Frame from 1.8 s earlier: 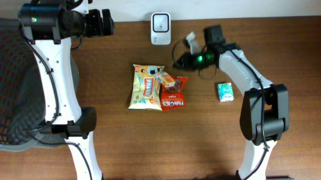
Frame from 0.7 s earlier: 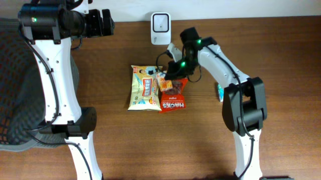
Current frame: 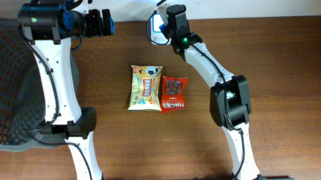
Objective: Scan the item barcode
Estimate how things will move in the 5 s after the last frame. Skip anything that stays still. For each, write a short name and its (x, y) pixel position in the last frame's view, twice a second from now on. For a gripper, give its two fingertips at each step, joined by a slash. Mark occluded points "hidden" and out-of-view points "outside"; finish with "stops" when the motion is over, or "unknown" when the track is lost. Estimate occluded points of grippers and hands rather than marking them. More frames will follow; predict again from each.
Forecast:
small orange tissue pack: hidden (244, 82) hidden hidden hidden (244, 89) hidden (244, 89) hidden hidden hidden
red Hacks candy bag: (173, 94) (173, 94) (173, 94) (173, 94) (179, 96) (178, 100) (189, 98) (192, 98) (186, 92) (172, 101) (164, 113)
robot's right gripper: (171, 17)/(171, 16) (246, 77)/(246, 77) (222, 82)/(244, 86) (165, 92)/(185, 91) (194, 93)/(202, 93) (189, 91)/(190, 91) (181, 102)/(182, 102) (184, 104)/(202, 95) (186, 102)/(190, 100) (171, 98)/(172, 98) (161, 127)/(161, 127)

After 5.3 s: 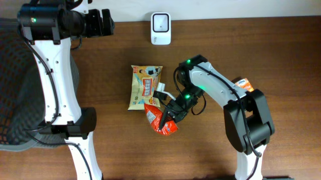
red Hacks candy bag: (160, 120) (181, 92) (196, 97) (197, 101) (193, 95) (191, 82) (193, 82) (197, 80) (195, 82) (199, 87) (198, 89)
robot's right gripper: (161, 127)/(161, 127) (189, 96)/(195, 96) (195, 96)/(195, 96) (189, 91)/(211, 86) (188, 71)/(190, 71) (204, 99)/(204, 99) (191, 79)/(210, 81) (217, 70)/(217, 70) (175, 83)/(187, 80) (193, 75)/(195, 76) (197, 77)/(215, 77)

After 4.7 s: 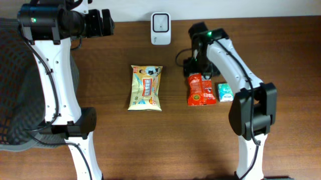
red Hacks candy bag: (201, 89) (196, 89) (191, 88) (187, 86) (183, 85) (202, 76) (195, 80) (180, 83) (175, 52) (161, 52) (158, 55)
robot's right gripper: (189, 77)/(208, 77) (195, 86)/(203, 86) (197, 60)/(198, 59) (184, 81)/(195, 78) (180, 82)/(202, 81) (190, 86)/(191, 86) (187, 80)/(189, 80) (188, 74)/(203, 75) (180, 71)/(180, 71) (162, 26)/(162, 26) (153, 58)/(169, 61)

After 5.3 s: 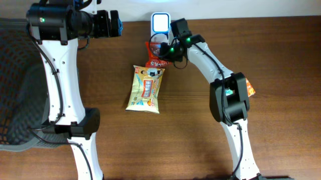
small orange tissue pack: (244, 89) (244, 89) hidden (245, 89) (246, 91) (247, 92) (247, 92) (247, 92) (238, 88) (216, 73) (226, 69)
red Hacks candy bag: (158, 55) (164, 34) (171, 53) (195, 56) (232, 67) (244, 68) (285, 86) hidden hidden (320, 102) (320, 102)
small teal tissue pack: (226, 92) (226, 92) (226, 92) (226, 92) (226, 92) (226, 92) (226, 92) (226, 92) (222, 92) (218, 91) (218, 91)
robot's right gripper: (160, 57)/(161, 57) (169, 26)/(169, 26) (160, 50)/(179, 52) (224, 36)/(224, 36) (229, 69)/(243, 73) (234, 68)/(255, 68) (317, 76)/(319, 78) (272, 73)/(287, 88) (248, 91)/(254, 94) (208, 86)/(208, 86) (180, 8)/(180, 8)

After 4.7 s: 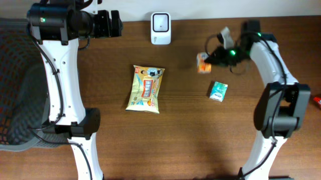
small orange tissue pack: (204, 63) (245, 75) (287, 87) (311, 94) stops
small teal tissue pack: (218, 91) (218, 91) (218, 91) (218, 91) hidden hidden hidden hidden hidden hidden (316, 77)
yellow snack bag: (146, 89) (146, 89) (146, 89) (146, 89) (146, 89) (146, 89) (146, 89) (146, 89) (159, 89) (175, 89) (184, 90)
robot's right gripper: (206, 62)/(206, 62) (169, 17)/(169, 17) (310, 64)/(310, 64) (247, 71)/(261, 82) (212, 93)/(212, 93) (170, 1)/(170, 1) (179, 13)/(179, 13) (311, 67)/outside (177, 75)/(189, 76) (151, 98)/(151, 98) (191, 66)/(191, 66)

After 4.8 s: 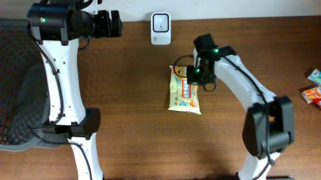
yellow snack bag: (184, 89) (185, 91) (185, 93) (188, 97) (187, 98) (189, 100) (190, 100) (191, 100) (192, 100) (190, 97) (182, 87)
robot's left gripper: (95, 28)/(122, 25) (96, 28)/(123, 25) (96, 28)/(123, 25) (96, 28)/(123, 25) (96, 28)/(123, 25) (96, 28)/(123, 25) (96, 28)/(123, 25) (132, 33)/(155, 33) (168, 107)/(188, 109) (173, 115)/(194, 114) (149, 77)/(149, 77)
robot's right gripper: (191, 84)/(191, 84) (204, 63)/(209, 64) (191, 105)/(191, 105) (196, 96)/(196, 96) (196, 115)/(196, 115) (200, 100)/(200, 100) (207, 93)/(207, 93) (259, 66)/(281, 80) stops

